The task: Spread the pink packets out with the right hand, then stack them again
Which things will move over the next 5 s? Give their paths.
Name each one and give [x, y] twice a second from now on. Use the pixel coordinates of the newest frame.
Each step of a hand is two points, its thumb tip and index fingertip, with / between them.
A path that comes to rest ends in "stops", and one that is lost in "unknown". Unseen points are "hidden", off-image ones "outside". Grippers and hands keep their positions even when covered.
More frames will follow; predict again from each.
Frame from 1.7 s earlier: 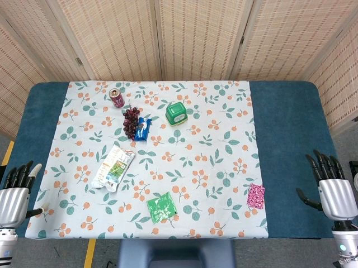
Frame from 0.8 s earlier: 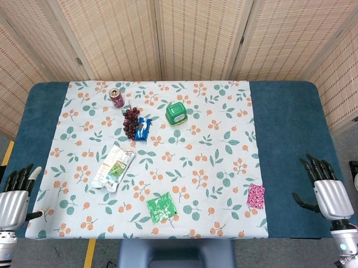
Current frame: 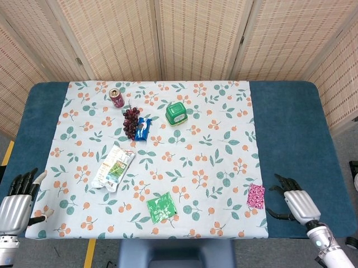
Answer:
pink patterned packet: [256, 196] [256, 196] [253, 195] [244, 193] [237, 193] [237, 193] [232, 193] [222, 193] [217, 193] [215, 194] [212, 194]
pink patterned packet: [256, 196] [256, 196] [255, 196] [249, 195] [245, 194] [245, 194] [240, 193] [229, 193] [226, 193] stops
right robot hand: [266, 208]/[269, 189] [260, 210]/[263, 192] [253, 210]/[256, 193] [242, 208]/[244, 191] [236, 208]/[238, 190] [241, 210]/[243, 192] [239, 210]/[240, 193] [228, 210]/[229, 192] [223, 211]/[223, 193] [219, 211]/[218, 193] [212, 211]/[211, 193]

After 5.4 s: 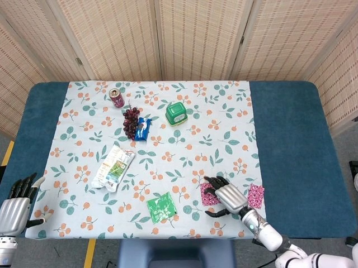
right robot hand: [205, 211]/[204, 192] [211, 213]/[210, 196] [213, 212]/[213, 194] [219, 209]/[218, 189] [246, 207]/[246, 182] [253, 211]/[254, 186] [255, 208]/[256, 184] [253, 207]/[255, 184] [252, 208]/[254, 184] [252, 208]/[254, 184] [252, 207]/[252, 183]

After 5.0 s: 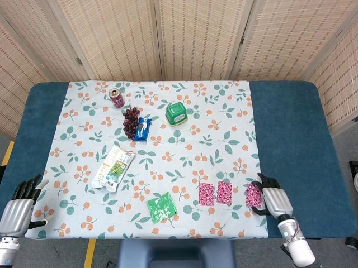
pink patterned packet: [254, 195] [229, 190] [211, 194] [205, 194] stops
right robot hand: [252, 207]/[252, 183] [229, 201]/[225, 176] [209, 206]/[204, 182] [205, 205]/[200, 182] [205, 206]/[200, 182] [205, 207]/[200, 182] [220, 206]/[217, 180] [224, 205]/[222, 180] [223, 204]/[221, 179] stops

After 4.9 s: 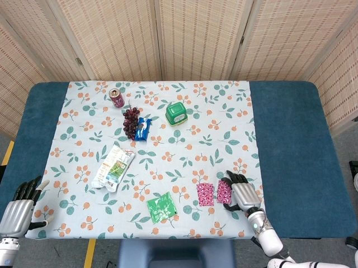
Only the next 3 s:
pink patterned packet: [224, 192] [215, 192] [206, 195] stops
right robot hand: [224, 204]/[221, 179] [216, 204]/[211, 179] [208, 207]/[200, 182] [207, 207]/[199, 182] [212, 203]/[205, 177] [241, 197]/[237, 168] [272, 197]/[271, 166]

